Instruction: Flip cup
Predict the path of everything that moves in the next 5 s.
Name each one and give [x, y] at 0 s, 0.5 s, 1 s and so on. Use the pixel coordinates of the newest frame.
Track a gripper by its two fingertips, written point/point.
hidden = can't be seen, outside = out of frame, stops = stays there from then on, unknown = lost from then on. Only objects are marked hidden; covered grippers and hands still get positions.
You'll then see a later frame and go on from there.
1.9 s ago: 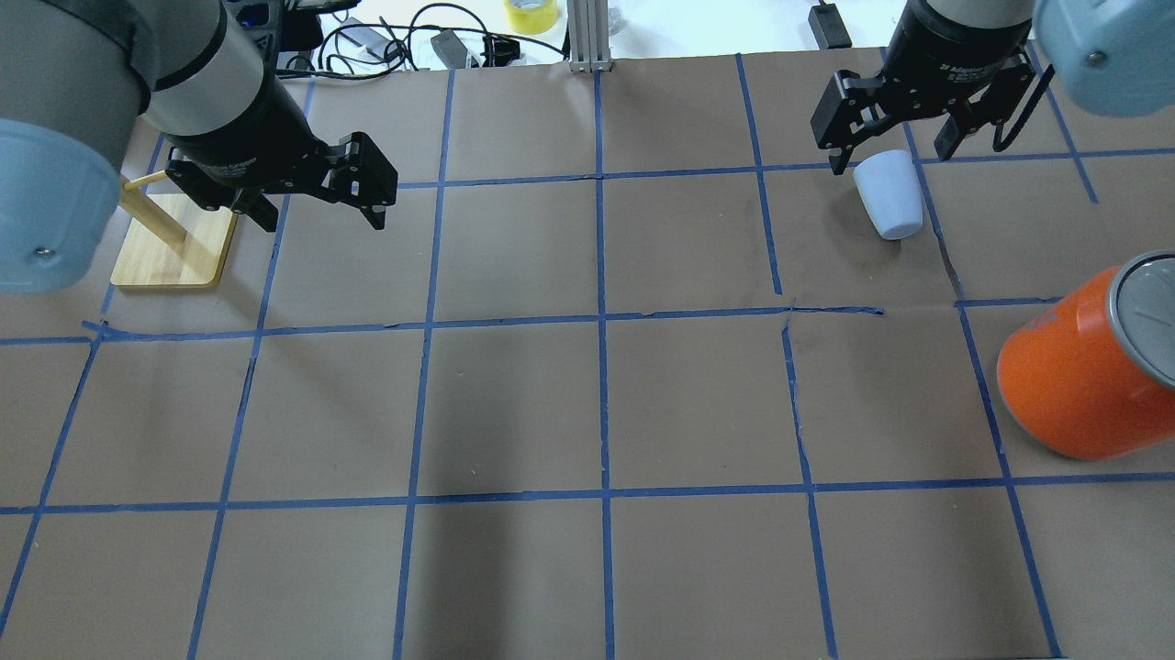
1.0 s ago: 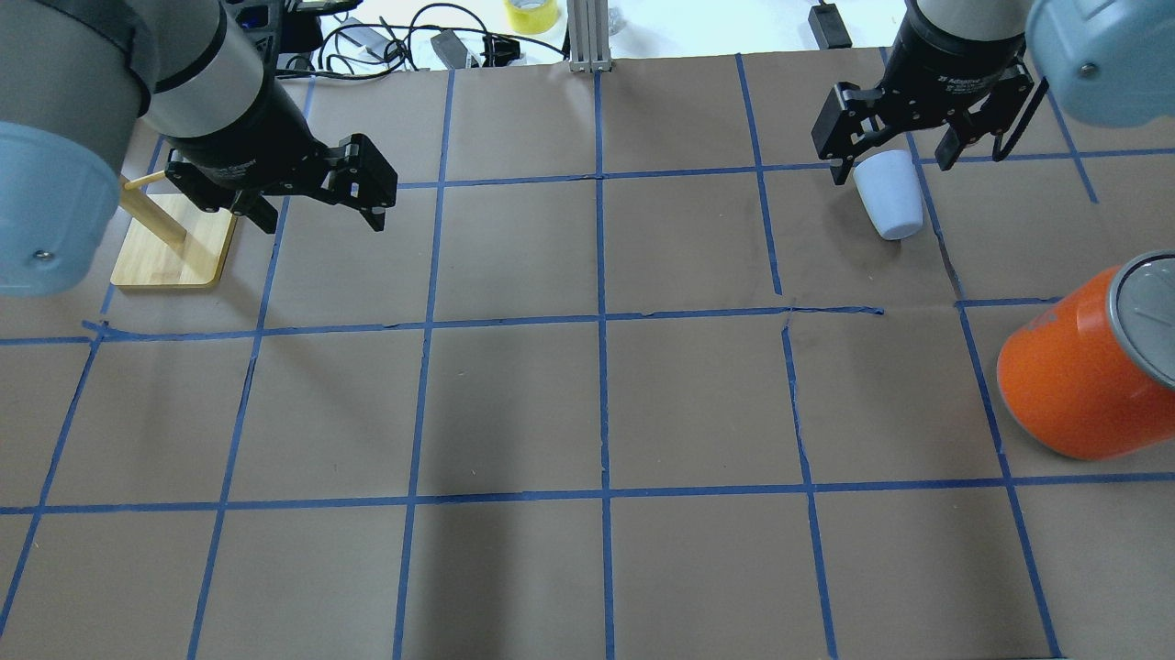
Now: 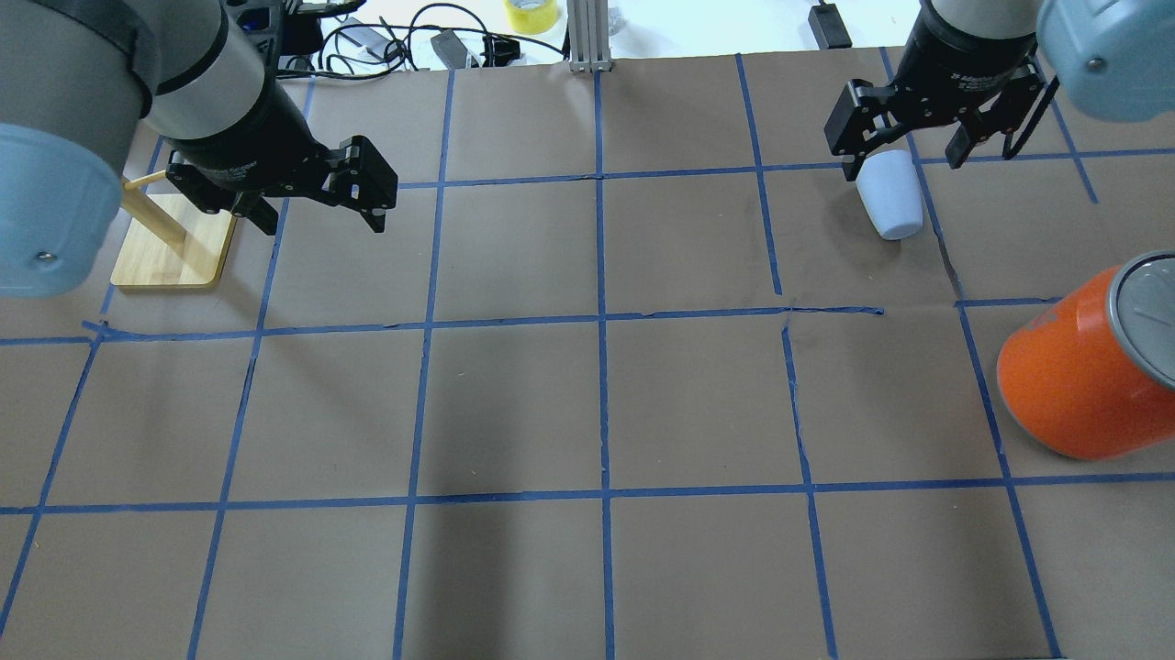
pale blue cup: [889, 193] [889, 193] [889, 193] [889, 193] [889, 193] [889, 193] [891, 193] [883, 165] [768, 151] [622, 177] [554, 207]
robot's right gripper: [852, 172]/[948, 161] [924, 134]/[1017, 120] [895, 174]/[971, 164] [877, 185]/[944, 177] [868, 202]/[931, 195] [862, 203]/[922, 196] [865, 202]/[915, 196] [859, 172]/[910, 163] [746, 157]/[795, 136] [617, 201]/[649, 160] [563, 243]/[562, 190]

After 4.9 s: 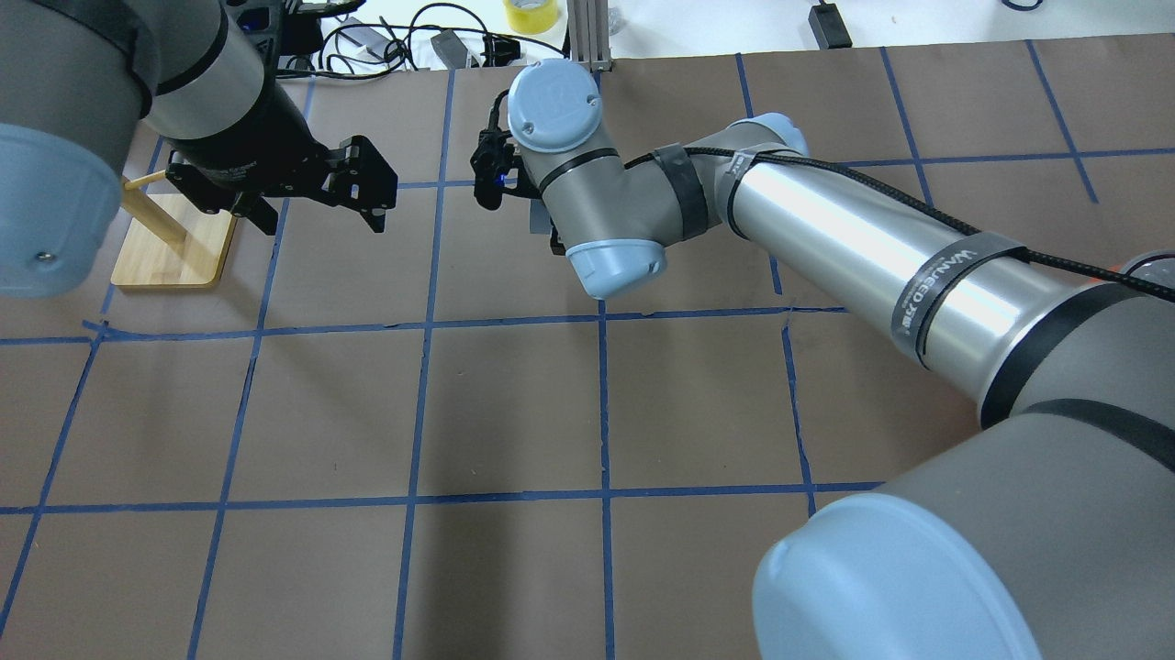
pale blue cup: [554, 207] hidden hidden hidden hidden hidden hidden hidden [527, 295] [532, 292] [533, 272]
robot's left gripper: [279, 227]/[377, 223] [279, 227]/[377, 223] [281, 229]/[379, 226] [257, 225]/[349, 211] [238, 210]/[304, 177] [268, 229]/[313, 193] [346, 257]/[374, 220] [412, 264]/[433, 231] [482, 284]/[504, 255] [519, 292]/[537, 273] [528, 262]/[530, 260]
robot's right gripper: [568, 237]/[572, 184] [547, 278]/[533, 228] [541, 310]/[530, 261] [533, 320]/[522, 271] [532, 322]/[522, 272] [525, 309]/[514, 249] [519, 273]/[517, 205] [588, 207]/[633, 145] [738, 183]/[815, 152] [783, 188]/[873, 184] [819, 176]/[913, 177]

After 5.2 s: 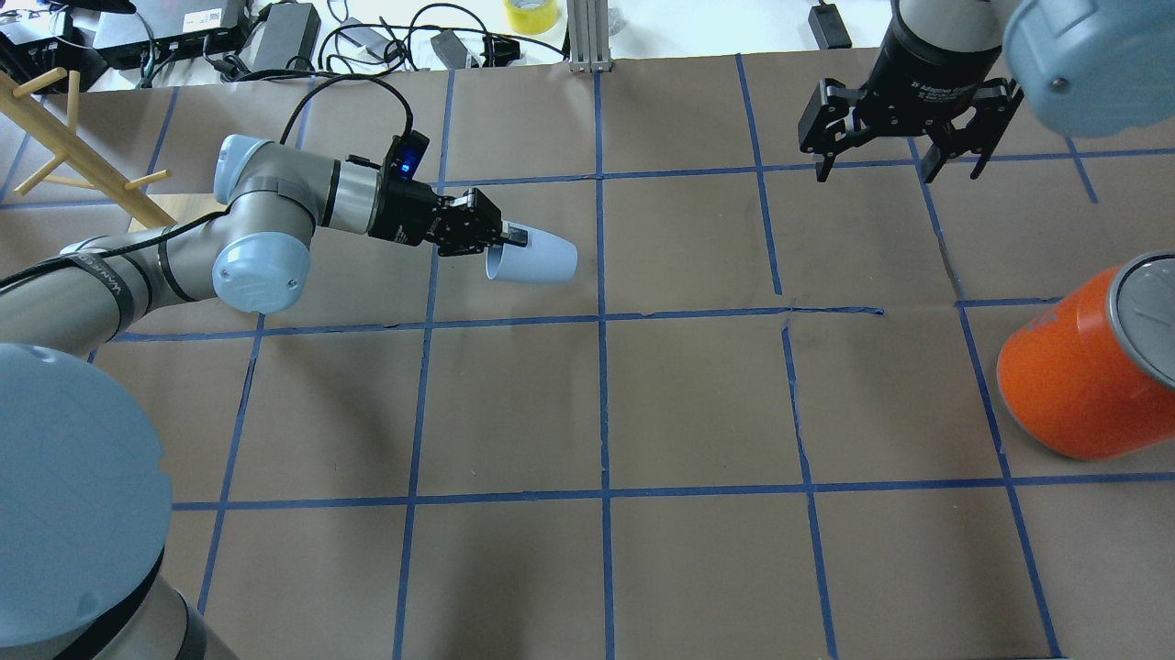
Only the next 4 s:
pale blue cup: [532, 257] [462, 188] [358, 187] [347, 206] stops
robot's left gripper: [524, 239]/[525, 237] [467, 166]/[469, 165] [373, 175]/[376, 175] [363, 203]/[367, 204] [325, 203]/[370, 210] [277, 176]/[355, 188] [246, 162]/[334, 173] stops

